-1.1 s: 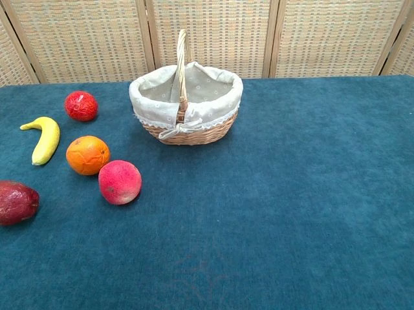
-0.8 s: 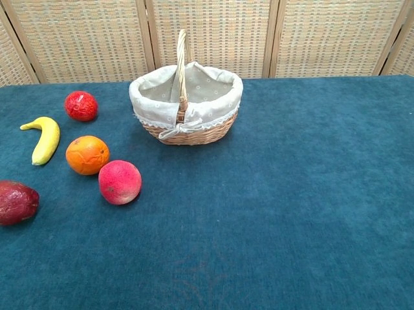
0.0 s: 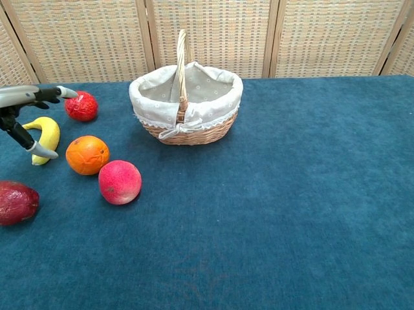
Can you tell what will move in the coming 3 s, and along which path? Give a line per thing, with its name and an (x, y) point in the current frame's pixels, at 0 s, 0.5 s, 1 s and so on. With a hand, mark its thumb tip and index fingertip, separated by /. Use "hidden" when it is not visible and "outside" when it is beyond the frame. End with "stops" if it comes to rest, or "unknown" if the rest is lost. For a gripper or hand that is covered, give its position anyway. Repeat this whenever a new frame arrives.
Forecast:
orange: (87, 155) (87, 155) (82, 106) (105, 55) (165, 84) (202, 115) (209, 114)
robot hand: (57, 156)/(77, 96) (85, 180)/(107, 136) (90, 126)/(98, 92) (116, 74)/(119, 38) (161, 70)/(161, 28) (116, 51)/(114, 2) (34, 40)/(29, 0)

